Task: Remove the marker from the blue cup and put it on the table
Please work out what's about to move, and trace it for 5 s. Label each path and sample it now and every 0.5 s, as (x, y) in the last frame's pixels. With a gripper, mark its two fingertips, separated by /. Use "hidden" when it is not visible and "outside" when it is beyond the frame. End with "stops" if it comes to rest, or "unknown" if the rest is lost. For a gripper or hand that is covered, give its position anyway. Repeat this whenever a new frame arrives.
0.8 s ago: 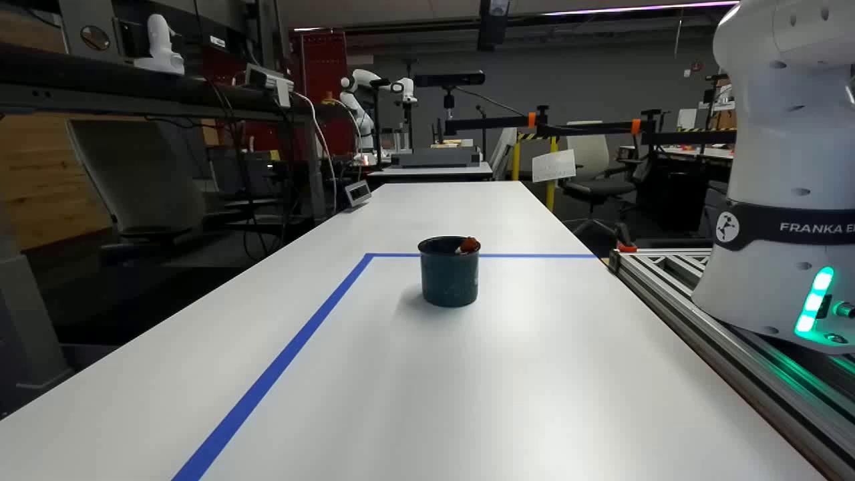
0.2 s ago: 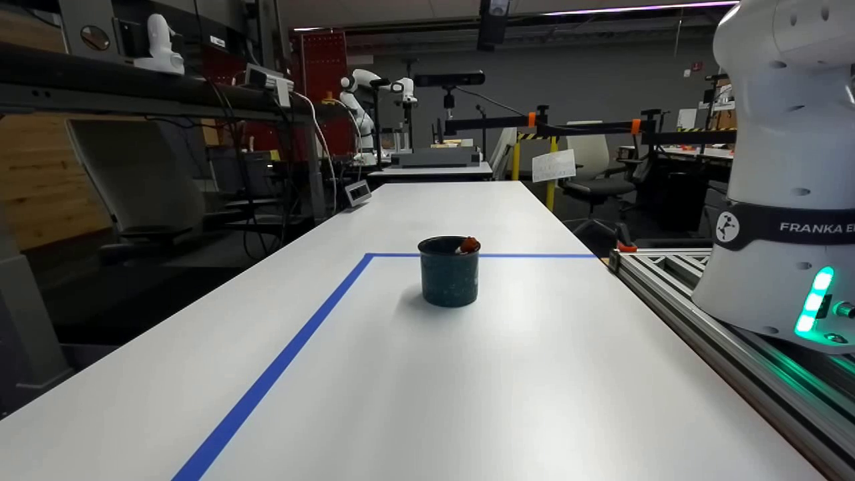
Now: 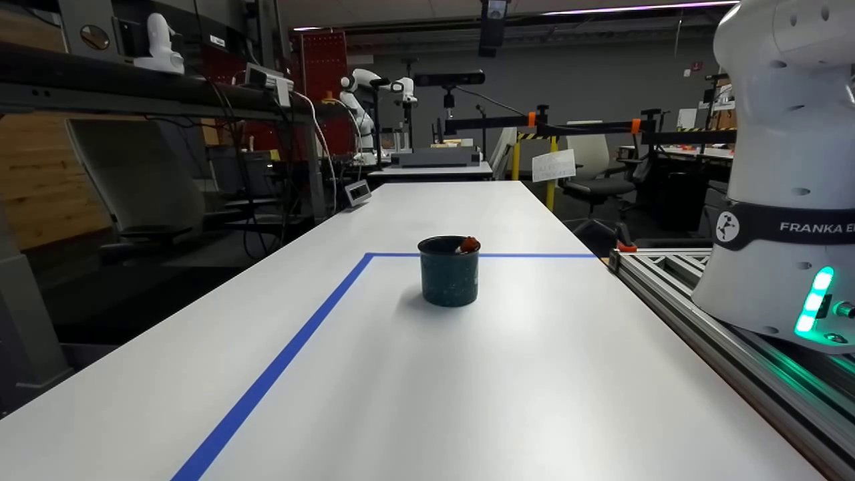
gripper: (485, 58)/(490, 51) (498, 105)/(488, 93) (499, 153)/(479, 140) (485, 171)/(464, 165) (487, 174)/(465, 169) (479, 183)/(454, 179) (473, 210)/(446, 209) (464, 225)/(439, 225) (458, 235)/(443, 236) (465, 241)/(452, 242) (468, 249)/(458, 251)

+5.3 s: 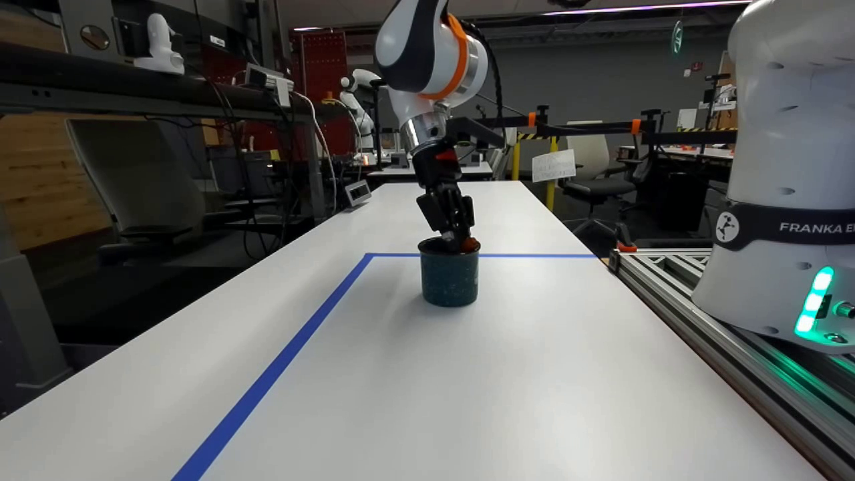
Expo marker with red-brown cap: (452, 263) (445, 262) (431, 226) (426, 223) (429, 275) (445, 308) (452, 323) (456, 336) (458, 341) (456, 338) (454, 334)
dark blue cup: (449, 271) (444, 271) (427, 274) stops
gripper: (469, 252)/(459, 254) (463, 252)/(458, 253) (448, 220)/(443, 220) (447, 216)/(444, 215) (448, 268)/(449, 270) (465, 299)/(467, 302) (470, 317)/(473, 321) (464, 311)/(472, 323) (440, 269)/(437, 285) (410, 205)/(391, 216) (407, 185)/(385, 193)

